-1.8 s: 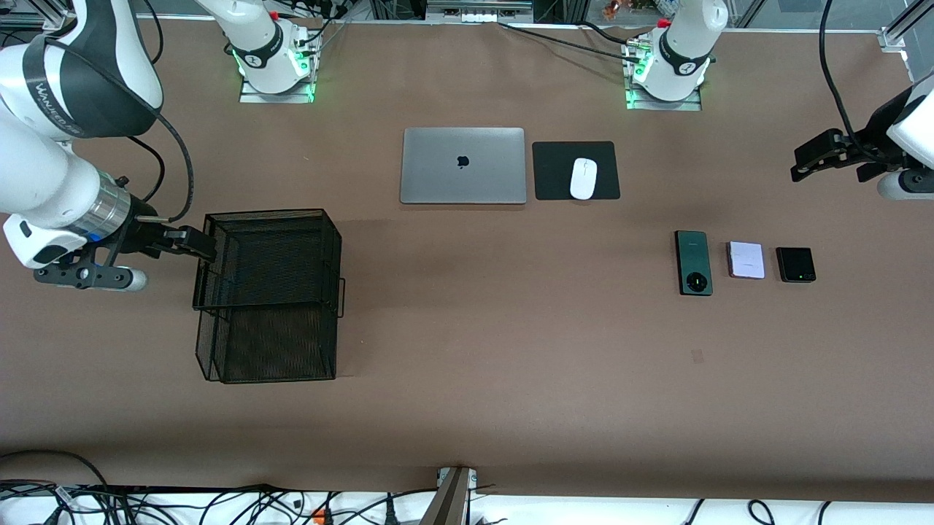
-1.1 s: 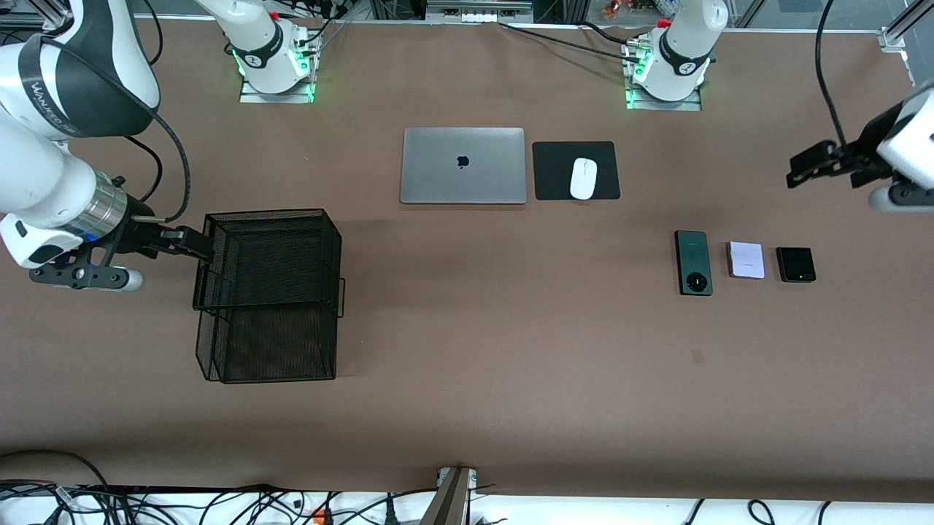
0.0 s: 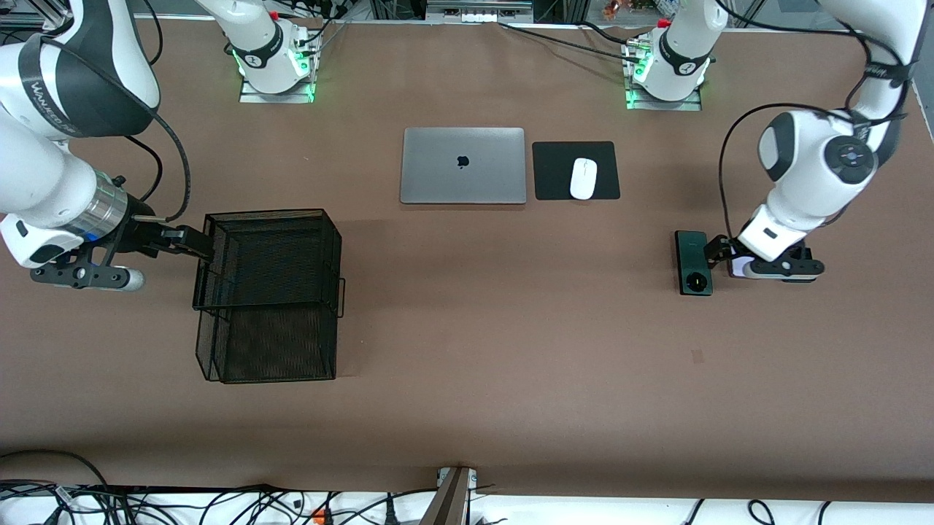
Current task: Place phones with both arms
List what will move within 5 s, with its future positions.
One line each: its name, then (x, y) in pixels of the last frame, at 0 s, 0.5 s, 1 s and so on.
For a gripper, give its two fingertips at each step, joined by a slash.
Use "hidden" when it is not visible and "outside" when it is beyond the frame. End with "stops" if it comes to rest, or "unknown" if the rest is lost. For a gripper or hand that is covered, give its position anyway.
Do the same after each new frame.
dark green phone: (693, 262) (693, 262) (693, 262) (693, 262) (693, 262) (693, 262) (687, 280) (639, 283) (548, 272) (488, 269) (461, 269)
robot's left gripper: (711, 264)/(753, 265) (706, 265)/(748, 267) (686, 267)/(724, 269) (676, 266)/(713, 268) (674, 267)/(709, 267) (677, 268)/(707, 268) (678, 280)/(709, 279) (629, 300)/(660, 298) (530, 278)/(562, 275) (466, 269)/(497, 265) (444, 274)/(474, 271)

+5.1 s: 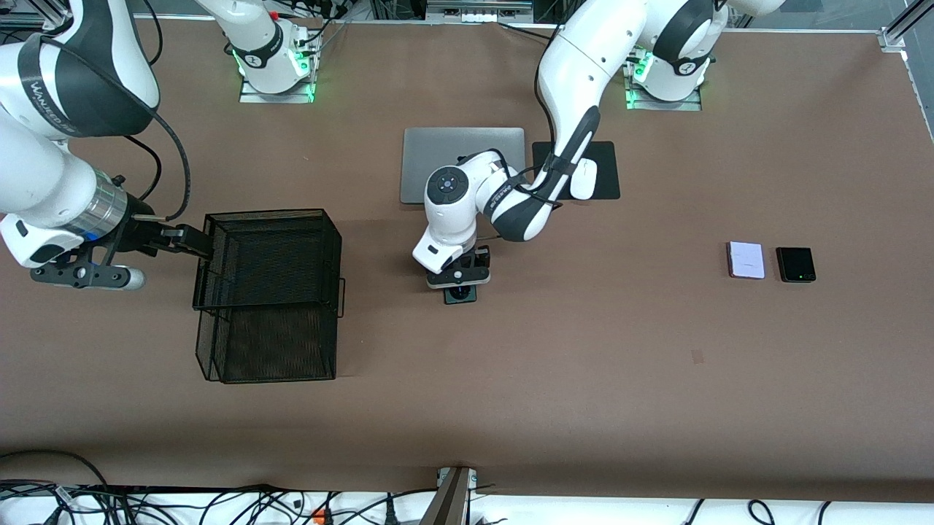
lilac folded phone: (746, 260) (746, 260) (746, 260) hidden hidden hidden hidden (746, 260) (746, 263) (746, 266) (733, 275)
robot's left gripper: (442, 274)/(473, 271) (455, 285)/(495, 280) (538, 282)/(581, 275) (655, 281)/(700, 278) (707, 280)/(750, 278) (731, 266)/(772, 266) (733, 260)/(772, 262) (725, 257)/(763, 260) (722, 257)/(758, 260) (725, 258)/(757, 261) (732, 272)/(765, 275)
robot's right gripper: (158, 253)/(209, 257) (157, 252)/(208, 256) (158, 251)/(210, 254) (258, 242)/(310, 240) (395, 264)/(440, 264) (432, 282)/(471, 280) (437, 278)/(475, 274) stops

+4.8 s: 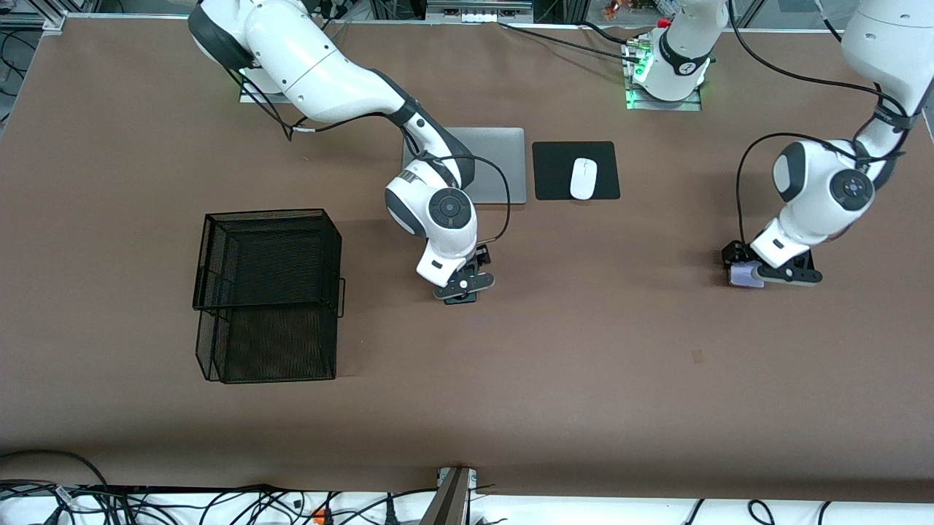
dark green phone: (458, 270) (454, 278) (450, 287) (347, 303) (284, 290) (247, 273) (245, 258) stops
lilac folded phone: (746, 268) (707, 288) (668, 307) (595, 296) (525, 280) (472, 267) stops
robot's left gripper: (728, 265)/(760, 268) (711, 290)/(744, 292) (648, 306)/(681, 305) (577, 297)/(609, 292) (493, 274)/(526, 272) (450, 262)/(483, 262) (451, 266)/(485, 266) (476, 283)/(515, 278) (563, 290)/(605, 285) (684, 281)/(731, 283) (781, 276)/(830, 284)
robot's right gripper: (439, 277)/(474, 268) (443, 277)/(473, 270) (435, 289)/(468, 287) (329, 305)/(368, 309) (237, 288)/(278, 291) (231, 275)/(268, 272) (224, 262)/(261, 258) (226, 255)/(261, 251) (222, 262)/(259, 258) (217, 274)/(261, 270) (355, 270)/(400, 270)

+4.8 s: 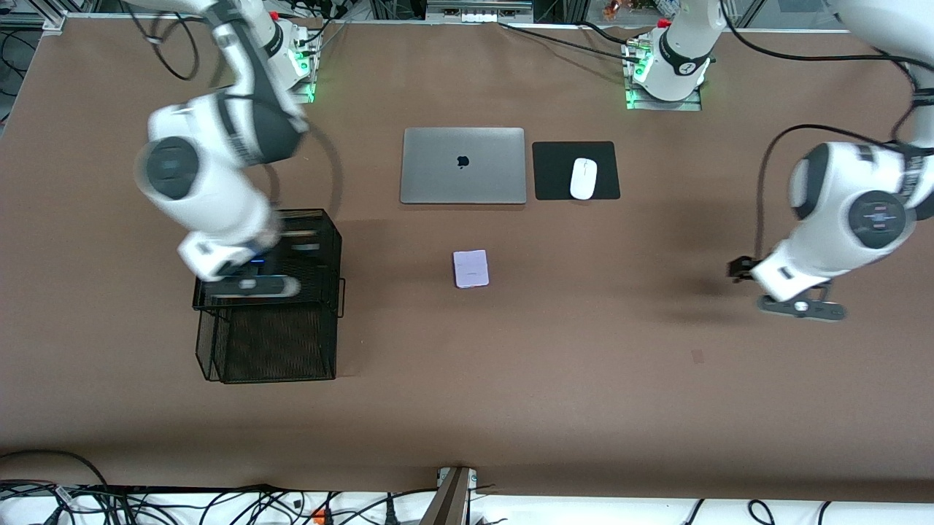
lilac folded phone: (470, 268) (470, 268) (470, 268) (470, 268) (470, 268) (470, 268) (470, 268) (470, 268) (470, 268) (436, 273) (392, 279)
black folded phone: hidden hidden hidden (795, 264) (795, 264) (795, 264) (795, 264) (795, 264) (799, 267) (776, 279) (744, 292)
robot's left gripper: (737, 278)/(785, 284) (813, 274)/(863, 279) (805, 264)/(849, 266) (790, 260)/(831, 262) (783, 262)/(822, 263) (779, 263)/(818, 264) (777, 263)/(815, 264) (779, 266)/(811, 267) (782, 268)/(814, 269) (788, 274)/(820, 275) (772, 288)/(804, 287)
robot's right gripper: (275, 270)/(321, 269) (420, 276)/(461, 274) (453, 271)/(491, 266) (452, 271)/(489, 263) (451, 271)/(487, 262) (455, 278)/(490, 267) (455, 279)/(490, 269) (455, 279)/(490, 268) (455, 279)/(490, 268) (456, 280)/(487, 271) (450, 289)/(483, 280)

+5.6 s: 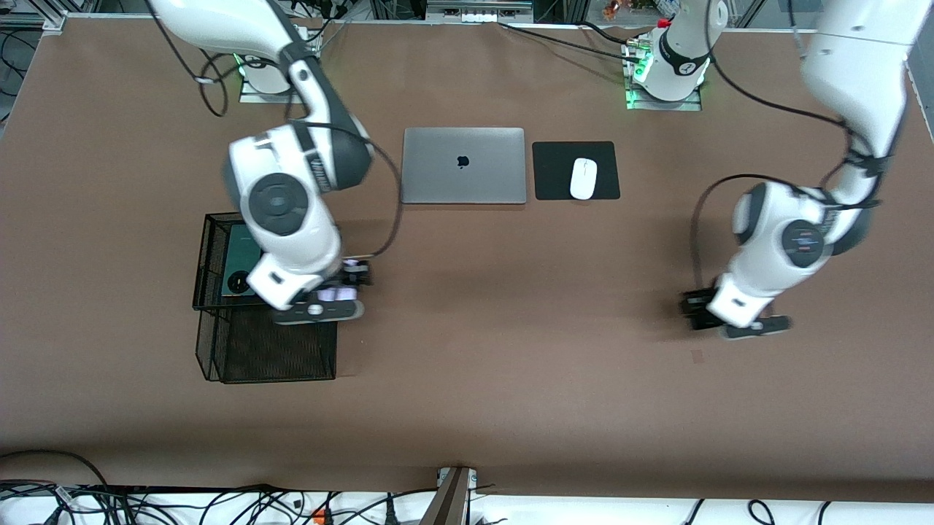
lilac folded phone: (337, 287) (296, 273) (287, 263) stops
black folded phone: (705, 309) (583, 288) (489, 263) (474, 269) stops
robot's left gripper: (681, 313)/(713, 307) (557, 299)/(589, 295) (468, 262)/(500, 262) (457, 271)/(488, 270) (454, 276)/(491, 275) (507, 301)/(550, 297) (632, 304)/(683, 301) (744, 257)/(803, 256) (774, 216)/(836, 215) (782, 204)/(846, 202) (790, 194)/(854, 196)
robot's right gripper: (309, 290)/(352, 287) (265, 270)/(306, 268) (270, 262)/(307, 261) (269, 264)/(306, 264) (265, 268)/(308, 268) (263, 272)/(306, 272) (294, 265)/(341, 266) (423, 278)/(464, 279) (459, 273)/(497, 272) stops

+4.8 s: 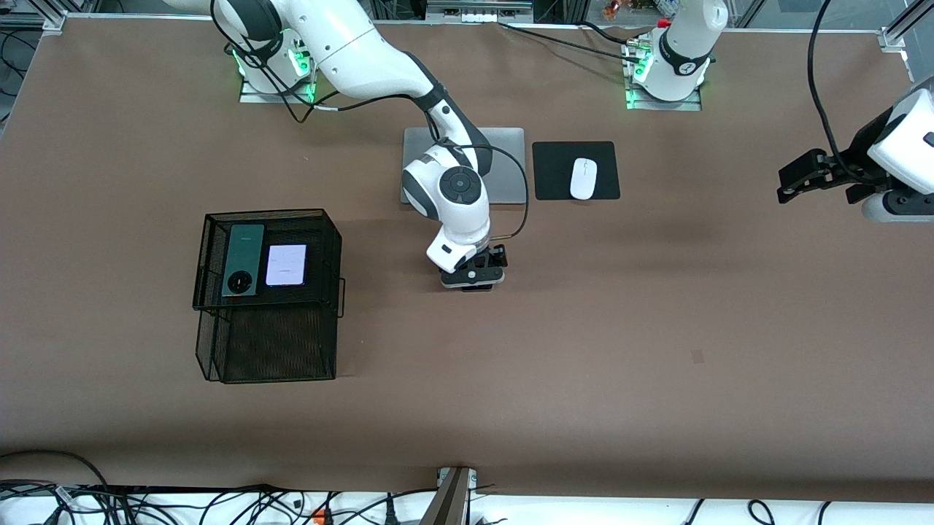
black folded phone: (476, 273) (476, 273) (477, 276) (467, 284) (417, 309) (317, 347) (263, 345) (270, 338) stops
robot's left gripper: (782, 196)/(846, 196) (791, 189)/(855, 193) (784, 186)/(848, 190) (783, 186)/(847, 190) (778, 185)/(842, 190) (767, 184)/(832, 191) stops
robot's right gripper: (456, 275)/(493, 272) (458, 278)/(492, 274) (461, 278)/(492, 274) (456, 285)/(488, 282) (404, 311)/(440, 308) (293, 352)/(333, 348) (248, 344)/(285, 340) (253, 335)/(288, 332) (249, 344)/(291, 341) (213, 324)/(260, 320) (147, 290)/(200, 289)

